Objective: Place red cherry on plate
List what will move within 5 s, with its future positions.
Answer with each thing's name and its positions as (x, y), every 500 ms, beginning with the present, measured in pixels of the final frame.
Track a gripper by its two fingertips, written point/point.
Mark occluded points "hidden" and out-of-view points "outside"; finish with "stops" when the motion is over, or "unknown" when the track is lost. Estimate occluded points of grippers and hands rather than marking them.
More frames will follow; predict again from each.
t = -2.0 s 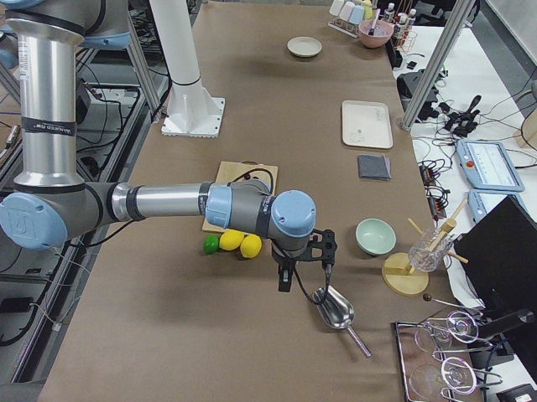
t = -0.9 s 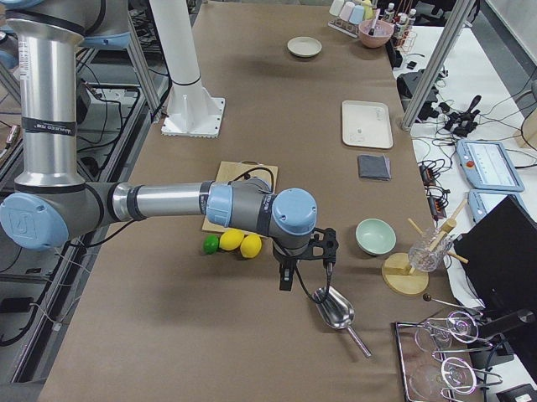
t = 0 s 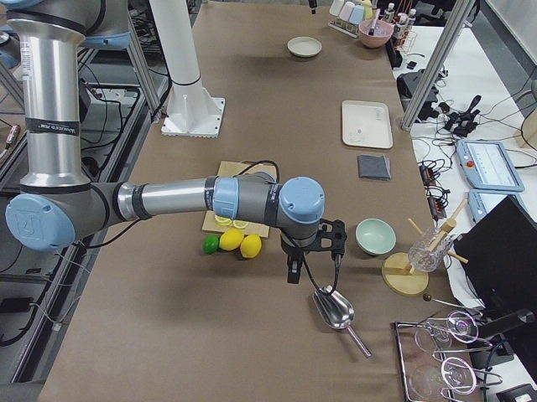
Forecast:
round cream plate: (304, 47) (304, 47) (304, 47) (305, 47) (314, 46) (323, 53) (330, 69) (316, 89) (303, 110) (300, 117) (300, 119)
robot's left gripper: (312, 7)/(310, 13) (305, 31)/(304, 37) (302, 37)/(300, 42) (300, 41)/(300, 42) (307, 39)/(307, 40) (324, 39)/(324, 40) (323, 62)/(323, 62) (306, 89)/(306, 89) (296, 103)/(297, 103) (300, 102)/(301, 104) (320, 71)/(322, 77)
robot's right gripper: (296, 244)/(293, 276) (300, 242)/(298, 273) (301, 241)/(298, 273) (301, 241)/(298, 273) (301, 241)/(299, 273) (301, 242)/(299, 274) (301, 243)/(299, 275) (301, 242)/(300, 274) (301, 241)/(300, 272) (303, 227)/(302, 258) (295, 182)/(292, 208)

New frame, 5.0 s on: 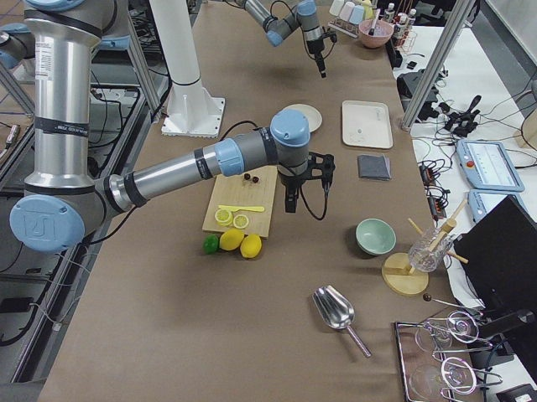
dark red cherry: (247, 177) (247, 177) (247, 177) (247, 177) (247, 177) (248, 177) (254, 168) (272, 142) (290, 118) stops
dark red cherry: (255, 179) (255, 179) (255, 179) (255, 179) (255, 180) (256, 180) (262, 171) (279, 145) (296, 120) stops
robot's left gripper: (318, 74)/(320, 80) (333, 40)/(334, 46) (334, 32)/(334, 38) (332, 31)/(332, 37) stops
robot's right gripper: (295, 185)/(293, 211) (288, 167)/(283, 189) (271, 163)/(265, 182) (259, 168)/(253, 186) (257, 172)/(252, 189) (256, 180)/(255, 185) (261, 176)/(260, 180) (281, 146)/(279, 150) (298, 120)/(297, 123) stops

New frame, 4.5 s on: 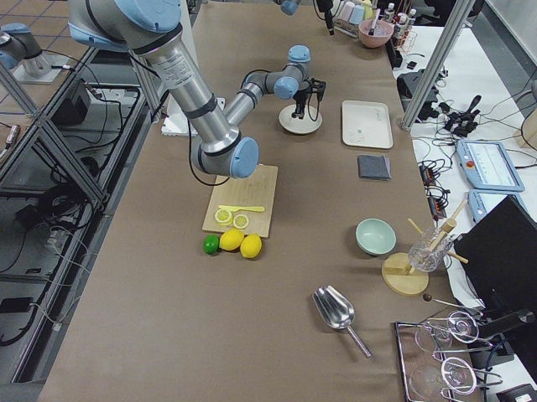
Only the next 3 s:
robot's left gripper: (329, 30)/(329, 36) (328, 30)/(329, 37) (326, 31)/(326, 38) (324, 20)/(323, 27) (320, 2)/(318, 10) outside/(313, 3) outside
robot's right gripper: (302, 116)/(301, 120) (301, 118)/(300, 122) (304, 109)/(301, 122) (316, 130)/(314, 144) (316, 188)/(318, 208) (300, 253)/(301, 281) (289, 271)/(288, 302)

